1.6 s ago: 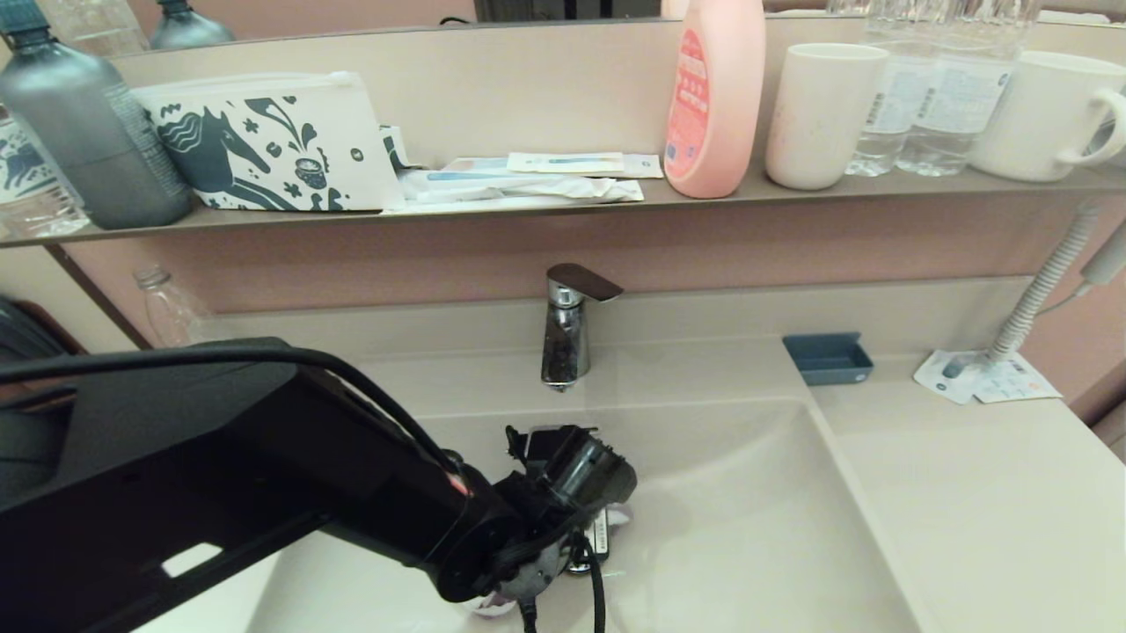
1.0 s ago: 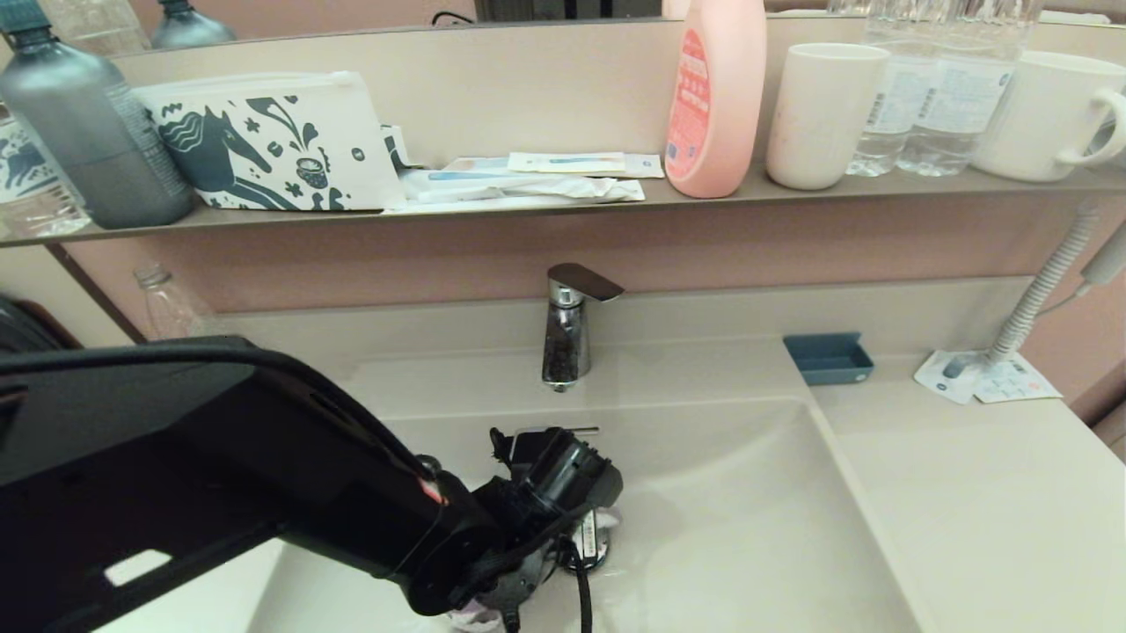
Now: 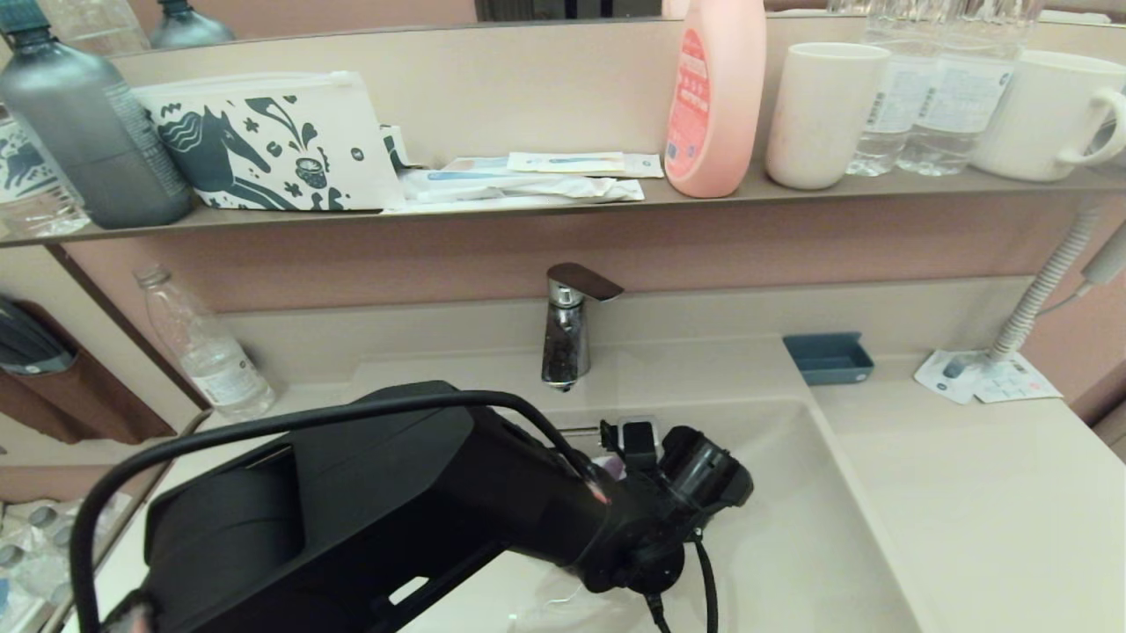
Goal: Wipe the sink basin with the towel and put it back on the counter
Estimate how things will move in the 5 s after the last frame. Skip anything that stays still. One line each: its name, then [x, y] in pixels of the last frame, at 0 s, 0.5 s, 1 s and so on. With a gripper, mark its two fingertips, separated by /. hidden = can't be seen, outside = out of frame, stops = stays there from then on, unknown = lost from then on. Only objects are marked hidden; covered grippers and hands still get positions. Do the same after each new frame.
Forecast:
purple and white striped towel: [612, 519] [604, 541] [596, 563] [578, 592] [568, 591] [555, 580] [549, 563] [555, 553] [575, 551] [595, 553] [609, 560]
robot's left gripper: [648, 501]/[657, 501] [651, 549]/[662, 549] outside outside outside outside [432, 585]/[438, 586] [456, 525]/[461, 525] [505, 499]/[510, 499] [564, 500]/[568, 499] [609, 501]/[615, 501]

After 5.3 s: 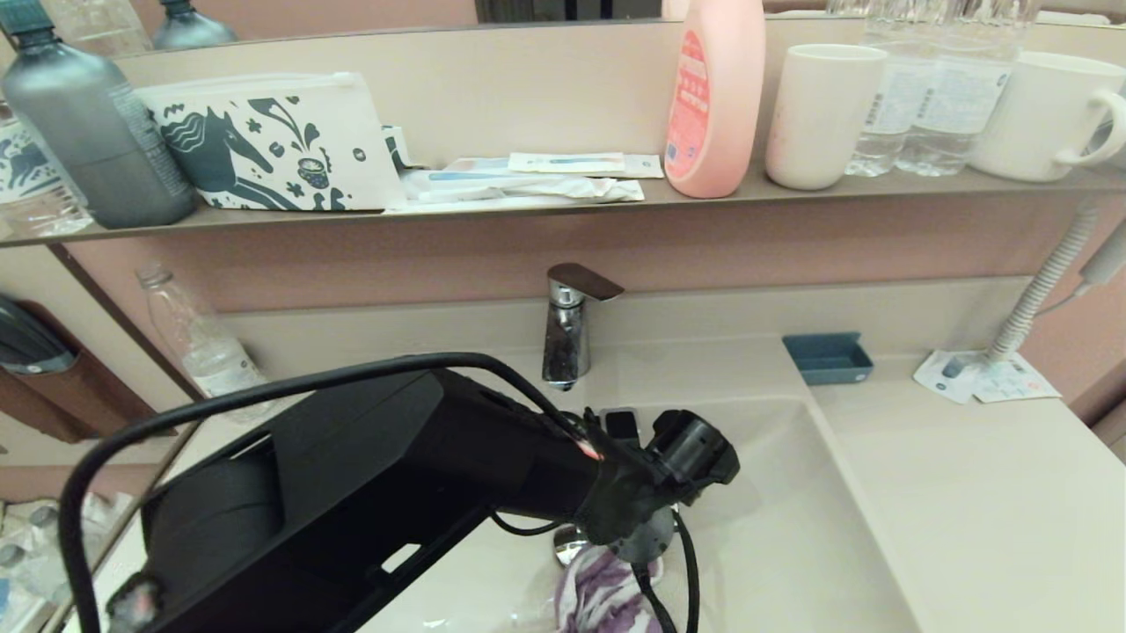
purple and white striped towel: [614, 561] [617, 576] [594, 594] [551, 607] [497, 615] [460, 612] [438, 595] [419, 573] [399, 551] [400, 561] [409, 572]
robot's left gripper: [622, 501]/[627, 500] [631, 524]/[635, 524] [627, 600]/[632, 600] outside outside outside [410, 549]/[415, 550] [398, 536]/[404, 537] [338, 496]/[345, 496] [335, 538]/[342, 537] outside

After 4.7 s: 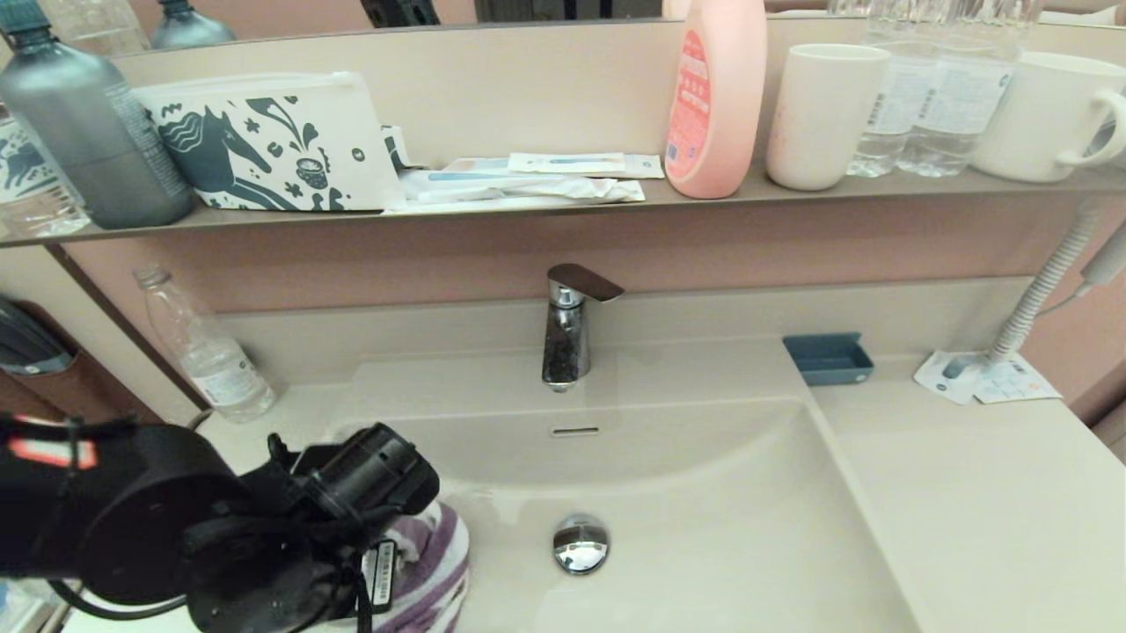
purple and white striped towel: [403, 568] [412, 574] [421, 580] [473, 554] [509, 527] [553, 516] [566, 517] [577, 519] [563, 523] [527, 526] [501, 520]
robot's left gripper: [338, 580]/[345, 580] [353, 617]/[360, 616] [457, 530]/[463, 529] [519, 501]/[524, 500] [581, 438]/[586, 437] [614, 453]/[618, 452] [644, 442]/[649, 441] [648, 452]/[652, 452] [613, 449]/[618, 449] [570, 463]/[575, 462] [515, 474]/[520, 474]

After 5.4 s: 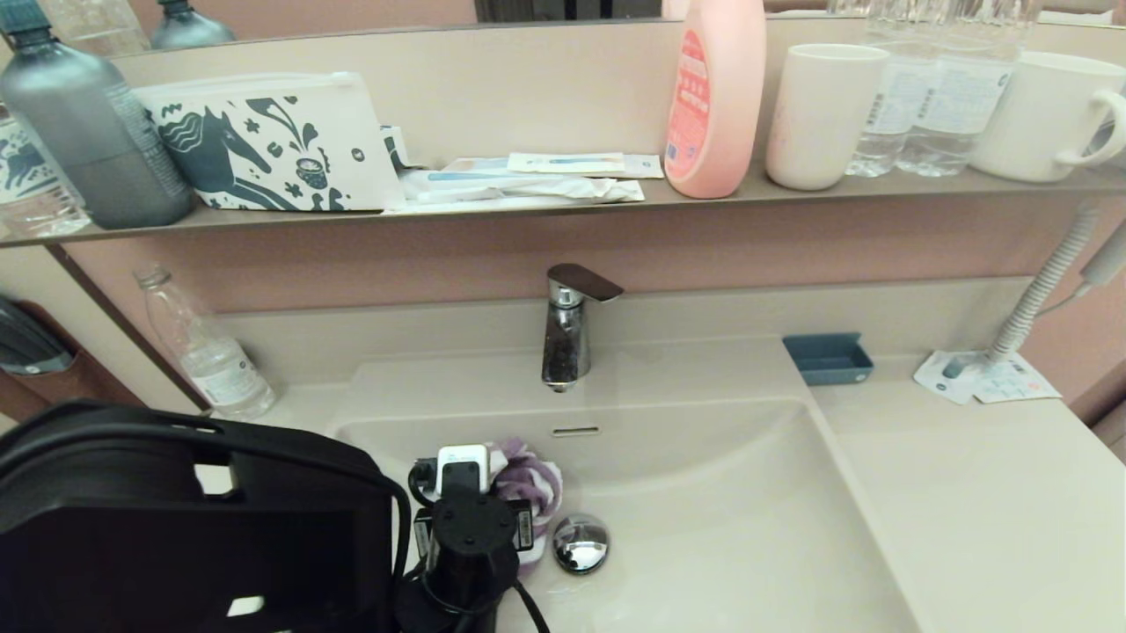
purple and white striped towel: [494, 517] [503, 511] [492, 517] [479, 519] [471, 516] [471, 511] [470, 505] [480, 504] stops
robot's left gripper: [485, 478]/[490, 477] [511, 453]/[516, 453] [491, 442]/[496, 442] [419, 461]/[424, 460] [421, 422]/[426, 422] [433, 372]/[438, 372] [476, 351]/[481, 351] [529, 378]/[533, 378] [545, 365]/[549, 365] [529, 370]/[533, 369] [511, 386]/[515, 386]

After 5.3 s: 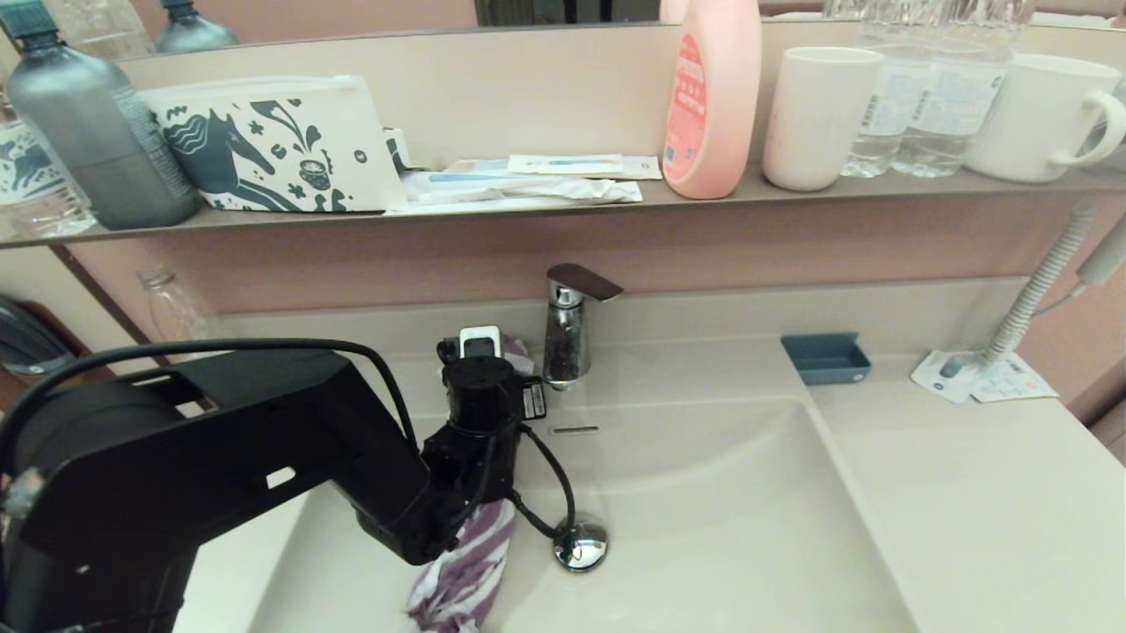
purple and white striped towel: [477, 498] [456, 500] [435, 505] [436, 506] [450, 504] [455, 504] [433, 506] [393, 497] [308, 472] [200, 443] [174, 446]
robot's left gripper: [499, 377]/[503, 376] [456, 386]/[460, 385] [396, 397]/[400, 397] [401, 390]/[405, 389] [486, 377]/[490, 377] [499, 373]/[503, 373] [400, 393]/[405, 393] [306, 369]/[312, 369] [114, 269]/[124, 269] outside outside

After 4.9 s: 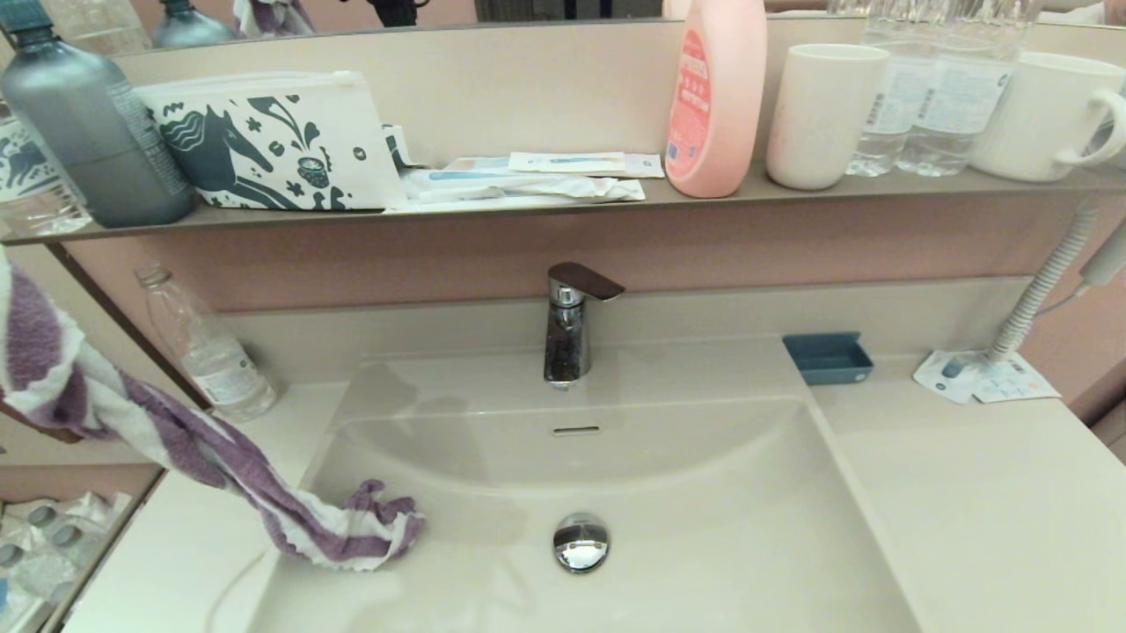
purple and white striped towel: [176, 443] [159, 461] [145, 475] [132, 469] [82, 495] [42, 526] [88, 495] [129, 486] [157, 519] [183, 546] [190, 557]
robot's left gripper: outside outside outside outside outside outside outside outside [36, 446]/[45, 445] [141, 501]/[148, 501] [132, 526]/[137, 527]

